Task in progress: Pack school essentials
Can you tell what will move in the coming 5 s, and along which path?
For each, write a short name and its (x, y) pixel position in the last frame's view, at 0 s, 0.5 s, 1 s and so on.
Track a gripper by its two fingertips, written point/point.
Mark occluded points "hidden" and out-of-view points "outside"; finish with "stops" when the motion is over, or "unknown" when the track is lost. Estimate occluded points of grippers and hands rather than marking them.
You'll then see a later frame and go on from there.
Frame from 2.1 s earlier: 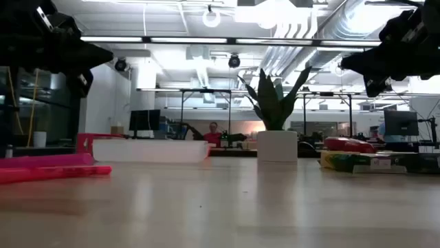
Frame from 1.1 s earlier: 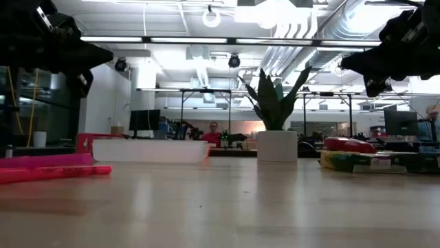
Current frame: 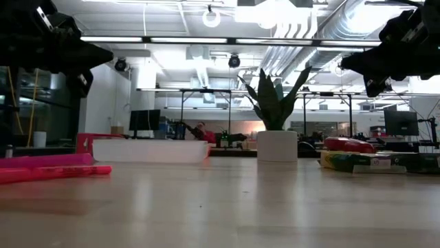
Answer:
robot's left gripper: (114, 57)/(114, 57) (114, 57)/(114, 57) (114, 57)/(114, 57) (114, 57)/(114, 57) (114, 58)/(114, 58) (114, 57)/(114, 57) (114, 57)/(114, 57) (114, 58)/(114, 57) (123, 6)/(123, 6) (132, 25)/(132, 25) (152, 2)/(152, 2)
robot's right gripper: (341, 65)/(341, 65) (341, 65)/(341, 65) (341, 65)/(341, 65) (341, 65)/(341, 65) (341, 65)/(341, 65) (341, 65)/(341, 65) (341, 65)/(341, 65) (341, 64)/(341, 64) (341, 64)/(341, 64) (341, 65)/(341, 65) outside

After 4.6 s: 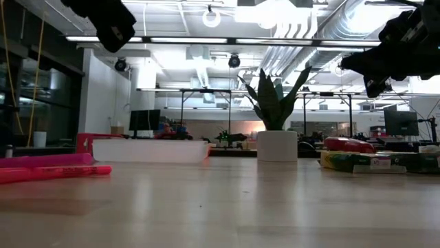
pink marker: (44, 162) (44, 162) (44, 162) (44, 162) (44, 162) (44, 162) (48, 162) (57, 162) (59, 161) (56, 157) (97, 94)
robot's left gripper: (137, 21)/(137, 21) (151, 2)/(151, 2) outside (107, 35)/(98, 23) (63, 118)/(31, 109) (52, 154)/(15, 147) (62, 168)/(25, 170) (75, 165)/(57, 168) (74, 174)/(57, 177) (71, 176)/(61, 178) (102, 111)/(99, 111)
robot's right gripper: (341, 64)/(341, 64) outside outside outside outside outside outside stops

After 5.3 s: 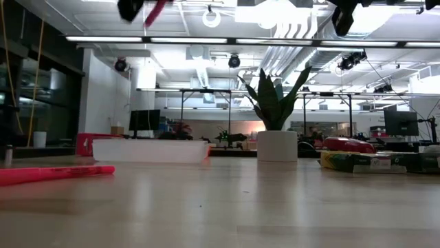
pink marker: (157, 10) hidden (168, 5) (163, 67) (142, 123) hidden hidden hidden hidden hidden hidden
robot's left gripper: outside outside outside (163, 84)/(165, 83) (146, 131)/(148, 131) (150, 144)/(150, 145) (150, 152)/(149, 153) (151, 140)/(147, 145) (190, 33)/(193, 22) outside outside

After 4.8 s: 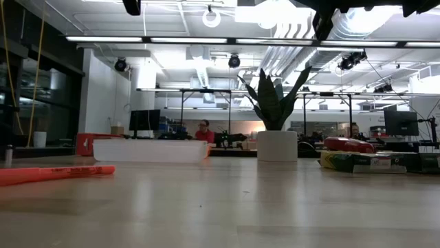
colorful crayon box: (359, 162) (359, 162) (359, 162) (359, 162) (359, 162) (360, 161) (303, 84) (261, 14) (254, 1) (234, 8) (193, 68)
robot's right gripper: outside outside (329, 79)/(331, 86) (348, 131)/(340, 135) (350, 158)/(340, 160) (350, 158)/(350, 158) (310, 86)/(310, 86) outside outside (238, 7)/(238, 7) (209, 65)/(209, 65)

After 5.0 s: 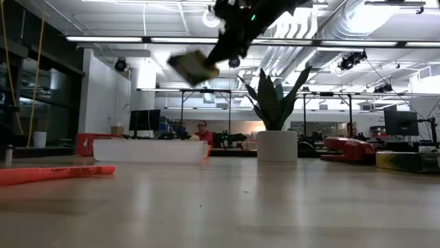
translucent white plastic bin: (151, 151) (155, 151) (158, 151) stops
colorful crayon box: (193, 68) (194, 96) (195, 125) (196, 140) (195, 149) (195, 154) stops
robot's right gripper: (209, 65)/(209, 65) (193, 109)/(193, 109) (201, 121)/(201, 121) (205, 123)/(205, 123) (210, 117)/(209, 116) (231, 65)/(229, 73) (267, 50)/(267, 63) outside outside outside/(270, 7) (385, 124)/(401, 123)

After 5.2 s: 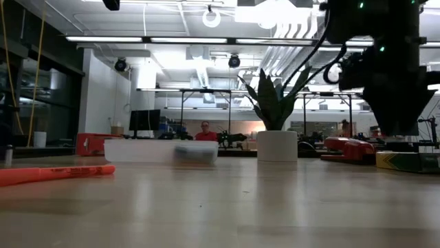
yellow and green crayon box: (414, 163) (414, 163) (402, 155) (374, 135) (274, 52) (239, 1) hidden hidden hidden hidden hidden
robot's right gripper: (386, 136)/(403, 134) (397, 162)/(412, 155) (394, 151)/(394, 150) (361, 119)/(362, 119) (260, 6)/(260, 6) outside outside outside outside stops

